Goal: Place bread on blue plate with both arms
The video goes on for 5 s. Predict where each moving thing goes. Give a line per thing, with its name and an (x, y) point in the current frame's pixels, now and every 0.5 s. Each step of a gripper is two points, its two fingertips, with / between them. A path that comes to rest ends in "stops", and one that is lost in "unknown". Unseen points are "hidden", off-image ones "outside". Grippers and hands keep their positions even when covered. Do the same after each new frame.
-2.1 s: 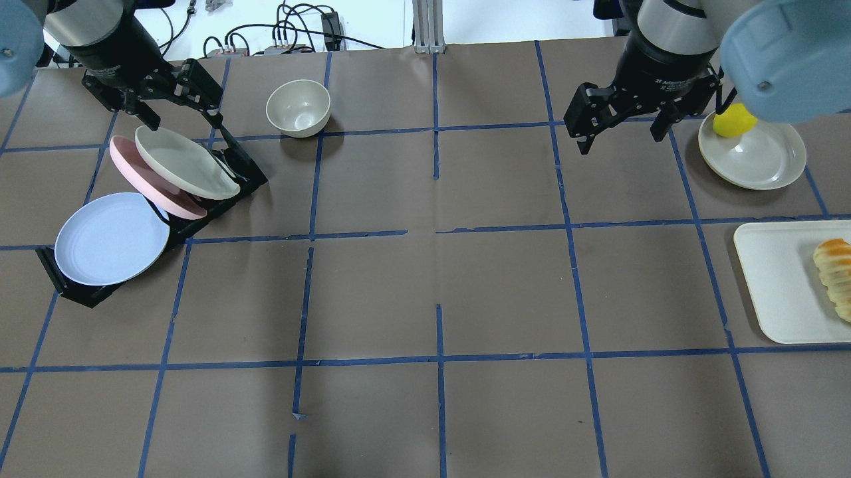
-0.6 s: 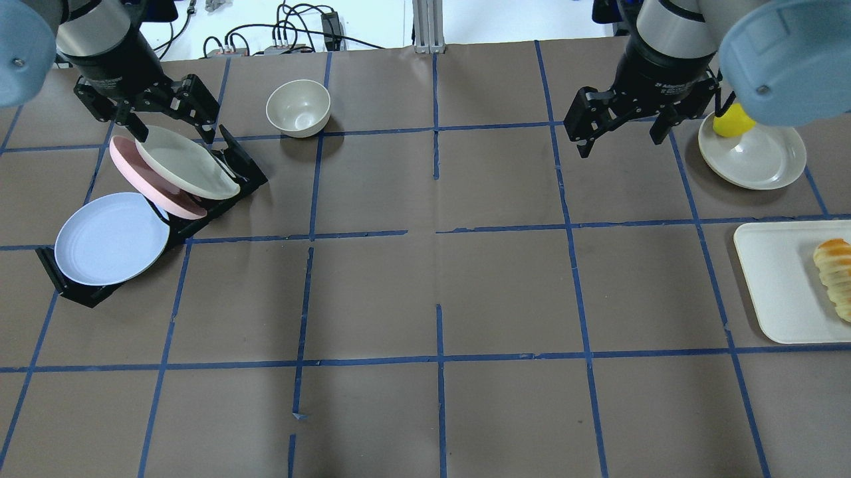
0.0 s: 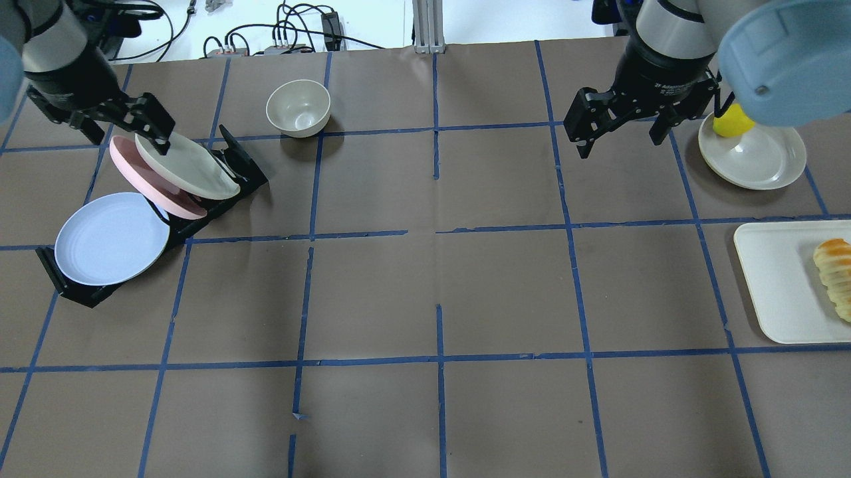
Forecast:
blue plate: (112, 238) (112, 238) (112, 238) (112, 238) (112, 238) (112, 238) (112, 238) (112, 237) (113, 232) (99, 225) (79, 225)
golden bread roll: (838, 279) (838, 279) (838, 279) (838, 279) (838, 279) (838, 279) (838, 279) (838, 279) (838, 279) (838, 279) (843, 248)
robot's left gripper: (98, 140)/(159, 150) (2, 160)/(55, 174) outside/(34, 199) (21, 192)/(57, 202) (51, 189)/(81, 198) (71, 196)/(98, 203) (81, 203)/(107, 210) (87, 208)/(106, 213) (86, 205)/(88, 206) (65, 195)/(66, 195) (43, 190)/(45, 191)
robot's right gripper: (584, 153)/(651, 141) (584, 152)/(651, 141) (584, 153)/(651, 141) (591, 150)/(659, 139) (634, 155)/(700, 147) (734, 206)/(791, 207) (806, 228)/outside (826, 246)/outside (826, 257)/outside (825, 265)/outside (841, 263)/(849, 263)

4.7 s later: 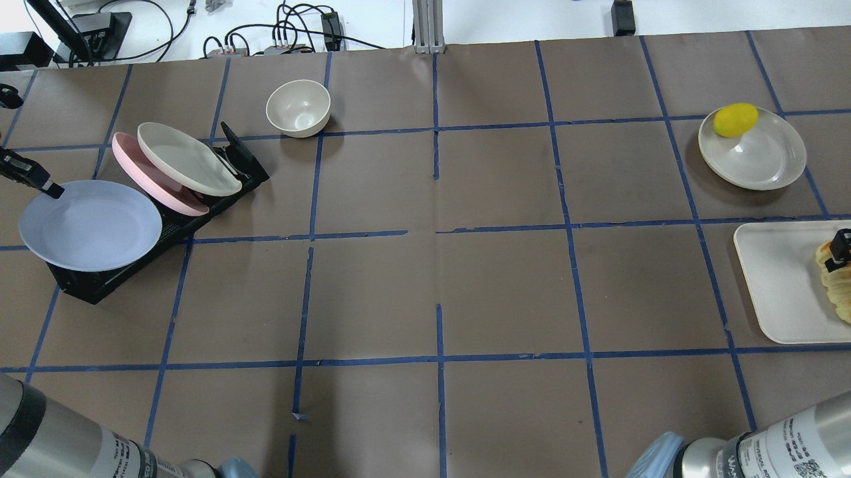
blue plate: (90, 224) (73, 226) (56, 227) (103, 212) (203, 181) (297, 170) (373, 181) (432, 191) (427, 199) stops
golden bread roll: (839, 280) (844, 231) (849, 183) (804, 159) (718, 159) (656, 176) (624, 193) (586, 203) (530, 186) (466, 182) (440, 185)
robot's left gripper: (58, 193)/(59, 193) (34, 189)/(36, 189) (6, 193)/(8, 193) (50, 180)/(53, 180) (150, 163)/(152, 163) (257, 152)/(260, 151) (353, 166)/(355, 166) (378, 191)/(394, 187) (312, 190)/(359, 189) (199, 166)/(250, 169) (153, 140)/(209, 143)
robot's right gripper: (830, 267)/outside outside outside (793, 134)/(799, 132) (694, 131)/(701, 129) (634, 154)/(640, 152) (607, 177)/(613, 175) (553, 180)/(559, 178) (511, 164)/(516, 162) (445, 158)/(450, 156) (419, 169)/(423, 167)

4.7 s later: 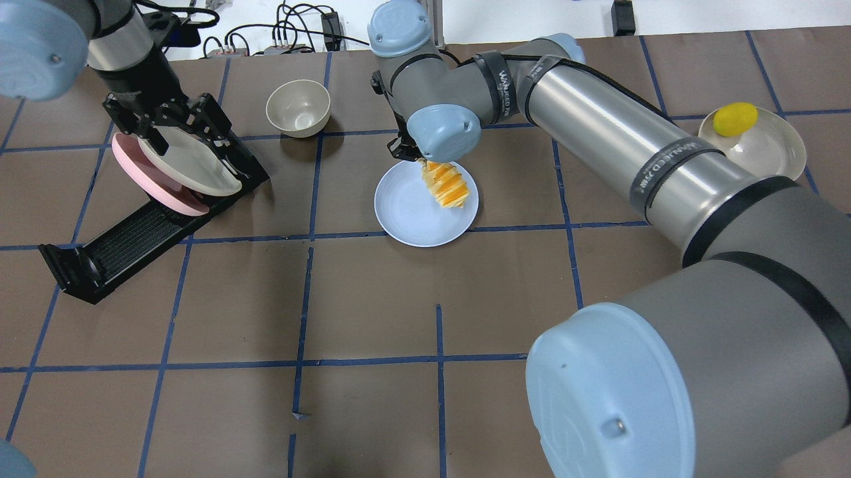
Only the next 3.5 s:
golden bread roll: (444, 182) (438, 186) (432, 190) (426, 195) stops
robot's left gripper: (172, 154)/(226, 157) (152, 139)/(208, 141) (147, 131)/(207, 131) (154, 141)/(219, 133) (169, 172)/(235, 163) (176, 186)/(240, 177) (173, 177)/(237, 169) (170, 177)/(236, 167)
robot's right gripper: (431, 161)/(435, 159) (419, 173)/(424, 170) (412, 185)/(435, 172) (407, 161)/(450, 138) (504, 93)/(558, 75) (582, 95)/(645, 81) (599, 114)/(666, 100) (598, 120)/(665, 106)

